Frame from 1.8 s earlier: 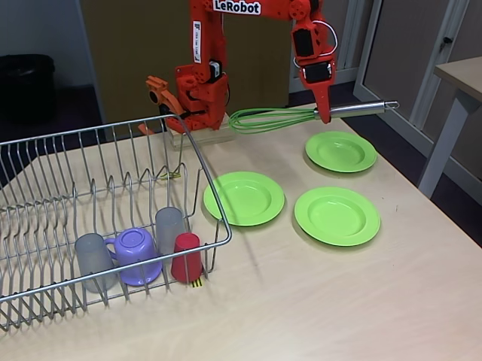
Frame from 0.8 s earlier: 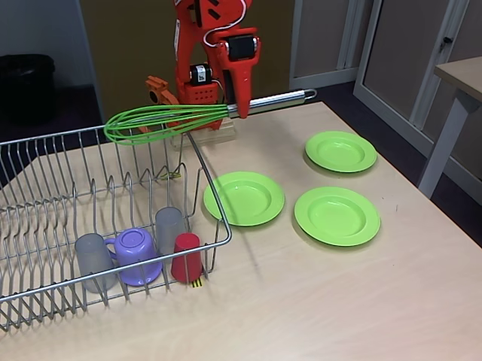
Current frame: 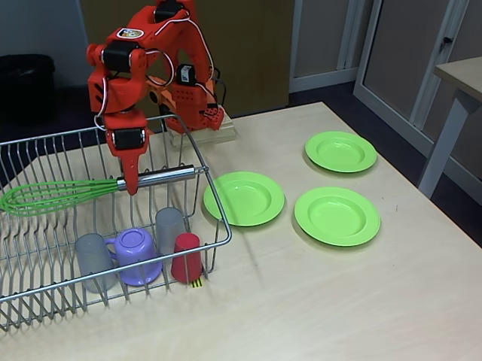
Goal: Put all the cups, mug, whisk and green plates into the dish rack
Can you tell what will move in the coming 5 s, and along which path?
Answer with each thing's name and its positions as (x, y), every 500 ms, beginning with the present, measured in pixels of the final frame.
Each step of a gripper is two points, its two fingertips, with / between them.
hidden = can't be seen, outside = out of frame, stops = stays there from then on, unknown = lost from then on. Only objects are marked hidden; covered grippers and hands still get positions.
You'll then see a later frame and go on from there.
green whisk with steel handle: (98, 189) (100, 210) (102, 230) (104, 239) (107, 245) stops
gripper: (127, 186)/(127, 189) (125, 221)/(126, 224) (127, 226)/(129, 233) (131, 225)/(134, 234) (135, 209)/(138, 217) (177, 173)/(183, 177) (246, 162)/(247, 169) (275, 163)/(267, 176) (275, 175)/(265, 191) (270, 182)/(260, 196) (267, 186)/(257, 197)

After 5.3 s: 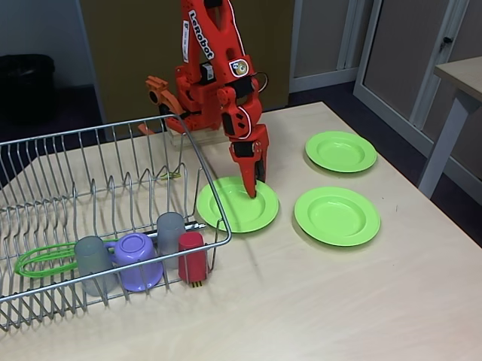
green plate: (237, 205) (245, 207) (266, 202) (274, 182) (282, 162) (271, 146) (186, 143) (118, 145) (106, 157) (100, 166) (95, 170)
gripper: (263, 189)/(256, 196) (265, 188)/(263, 190) (278, 175)/(278, 176) (293, 157)/(293, 157) (293, 139)/(293, 139) (287, 110)/(287, 110) (195, 97)/(195, 97) (128, 113)/(128, 113) (115, 129)/(115, 129) (109, 136)/(109, 136) (93, 145)/(93, 145)

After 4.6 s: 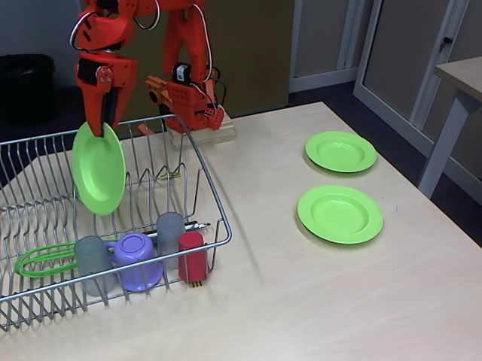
green plate: (99, 168) (95, 171) (90, 174) (88, 176) (86, 178) (86, 179) (86, 181) (87, 183) (89, 179) (86, 186) (77, 194)
gripper: (104, 137)/(104, 137) (90, 147)/(90, 147) (81, 149)/(81, 149) (73, 151)/(73, 151) (72, 150)/(72, 150) (78, 155)/(78, 155) (86, 166)/(85, 166) (98, 160)/(85, 168) (112, 141)/(101, 147) (95, 151)/(92, 153) (73, 161)/(62, 170)

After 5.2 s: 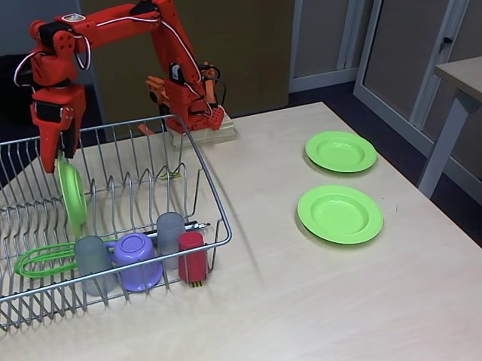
green plate: (72, 195) (77, 194) (81, 194) stops
green plate: (340, 214) (340, 214) (340, 214) (340, 214) (340, 214) (340, 214) (337, 210) (333, 206) (323, 185) (269, 144) (167, 134)
gripper: (68, 160)/(53, 172) (78, 143)/(65, 154) (215, 139)/(217, 142) (316, 150)/(330, 152) (325, 176)/(338, 189) (326, 190)/(335, 201) (326, 203)/(326, 205) (337, 192)/(337, 192) (339, 153)/(339, 153) (291, 95)/(291, 95) (179, 102)/(179, 102)

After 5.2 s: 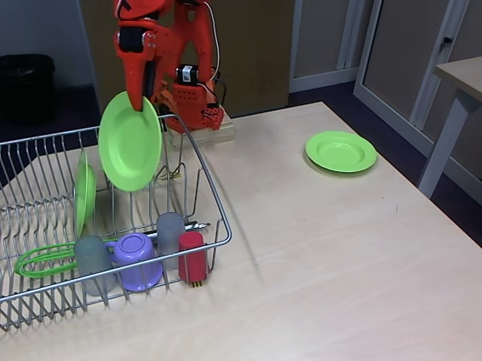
green plate: (130, 141) (113, 152) (109, 164) (103, 190) stops
gripper: (145, 111)/(145, 111) (121, 122)/(121, 122) (111, 135)/(111, 135) (97, 160)/(96, 161) (111, 152)/(99, 158) (199, 140)/(196, 143) (304, 143)/(303, 148) (334, 148)/(326, 161) (345, 155)/(334, 170) (339, 161)/(328, 175) (333, 164)/(328, 170)

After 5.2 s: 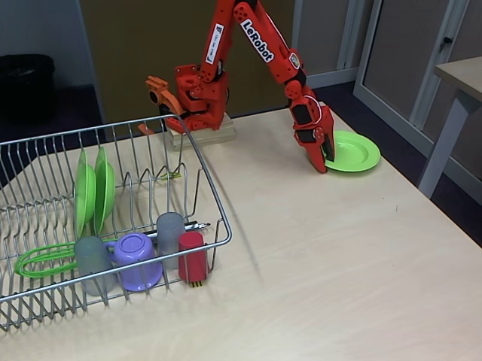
green plate: (345, 151) (331, 151) (314, 149) (303, 134) (254, 111) (166, 124) (137, 151) (134, 169) (135, 183) stops
gripper: (334, 163)/(330, 168) (326, 155)/(326, 157) (322, 135)/(322, 135) (317, 114)/(317, 114) (272, 76)/(272, 76) (163, 94)/(163, 94) (137, 123)/(137, 123) (135, 144)/(135, 144) (143, 155)/(142, 155) (136, 155)/(128, 157) (157, 134)/(151, 134)

